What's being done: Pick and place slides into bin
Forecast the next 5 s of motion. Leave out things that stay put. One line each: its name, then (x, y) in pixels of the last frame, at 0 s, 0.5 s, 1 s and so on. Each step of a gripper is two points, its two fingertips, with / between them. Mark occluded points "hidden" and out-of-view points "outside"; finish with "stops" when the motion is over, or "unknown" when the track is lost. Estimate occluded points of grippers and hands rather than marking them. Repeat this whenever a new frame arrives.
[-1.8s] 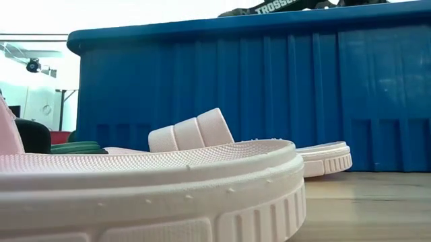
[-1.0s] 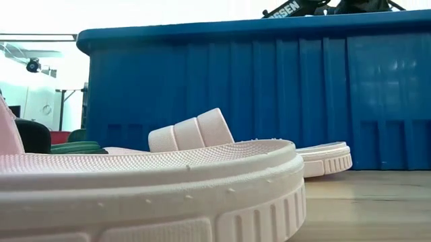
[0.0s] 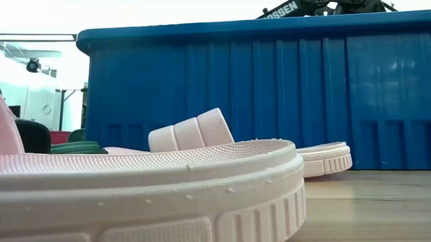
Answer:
right gripper: (219, 134)/(230, 134) (211, 130)/(232, 130) (203, 119)/(223, 119) (195, 87)/(214, 88) (185, 28)/(202, 31) outside outside (313, 8)/(317, 7) (318, 3)/(322, 3) (321, 0)/(325, 0) (319, 0)/(323, 0)

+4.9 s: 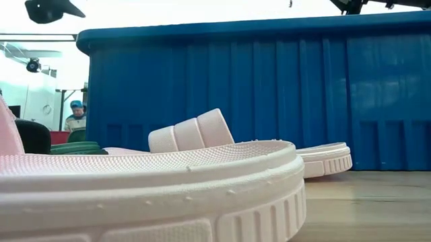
green slide sandal: (59, 147) (59, 147) (59, 147) (59, 147) (59, 147) (59, 147) (59, 147) (59, 147) (59, 146) (49, 132) (54, 97)
left gripper: (83, 17)/(86, 16) (40, 40)/(43, 40) (30, 66)/(35, 65) (6, 82)/(18, 77) (14, 90)/(32, 80) (49, 88)/(62, 78) (0, 75)/(7, 71) (0, 114)/(3, 109) (5, 133)/(16, 131) (6, 125)/(19, 125) (5, 111)/(17, 111)

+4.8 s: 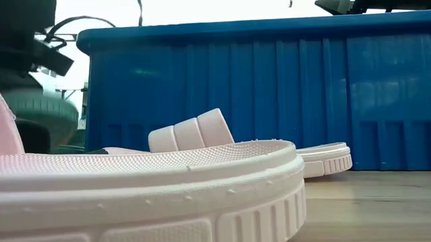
green slide sandal: (38, 118) (79, 65) (119, 11) (162, 0) (194, 6) (203, 19) hidden hidden hidden hidden hidden
left gripper: (5, 111)/(17, 111) outside outside outside outside (200, 20)/(209, 18) (220, 67)/(228, 65) (241, 97)/(249, 95) (246, 120)/(255, 119) (247, 128)/(259, 127) (243, 128)/(263, 127)

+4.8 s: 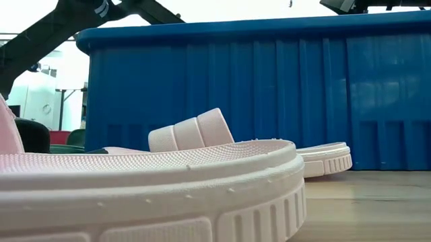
blue plastic bin: (267, 95) (267, 95) (267, 95) (267, 95) (267, 95) (267, 95) (267, 95) (267, 95) (268, 95) (270, 95) (282, 96)
left gripper: (244, 130)/(263, 129) (242, 125)/(264, 124) (232, 101)/(253, 99) (205, 75)/(220, 74) (177, 49)/(187, 48) (141, 41)/(148, 40) (112, 57)/(117, 55) (104, 76)/(109, 74) (101, 96)/(105, 95) (94, 110)/(98, 108) (113, 106)/(117, 105)
right gripper: (319, 3)/(321, 1) (319, 2)/(320, 1) (319, 2)/(320, 1) (320, 2)/(321, 1) (321, 2)/(322, 1) (321, 5)/(322, 3) (327, 5)/(328, 3) (334, 2)/(335, 1) (337, 0)/(339, 0) (340, 5)/(341, 3) (340, 5)/(341, 3)

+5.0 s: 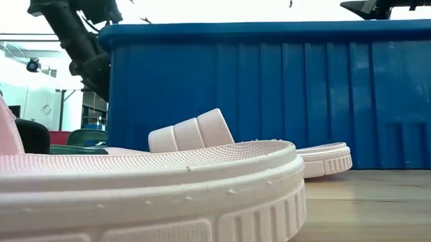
blue plastic bin: (282, 96) (285, 96) (287, 96) (288, 96) (292, 95) (296, 95) stops
green slide sandal: (81, 146) (81, 146) (81, 146) (81, 146) (81, 146) (82, 146) (82, 147) (82, 144) (82, 122) (105, 70) (151, 30)
left gripper: (113, 106)/(117, 105) (101, 105)/(105, 104) (89, 104)/(93, 103) (85, 121)/(88, 119) (84, 132)/(88, 130) (83, 143)/(88, 140) (82, 149)/(89, 147) (84, 148)/(90, 147) (87, 124)/(92, 123) (103, 70)/(108, 68) (145, 26)/(151, 24)

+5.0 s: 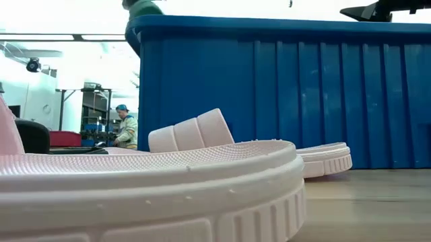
left gripper: (145, 26)/(151, 24) (185, 48)/(190, 46) (224, 70)/(230, 68) (247, 81)/(253, 80) (259, 91)/(265, 89) (273, 111)/(278, 110) (275, 122)/(280, 121) (273, 128)/(279, 126) (270, 129)/(283, 128) (266, 128)/(285, 127) (264, 120)/(283, 119)
right gripper: (339, 12)/(341, 10) (340, 12)/(341, 10) (340, 12)/(341, 10) (343, 5)/(344, 4) (343, 3)/(345, 2) (343, 4)/(344, 3) stops

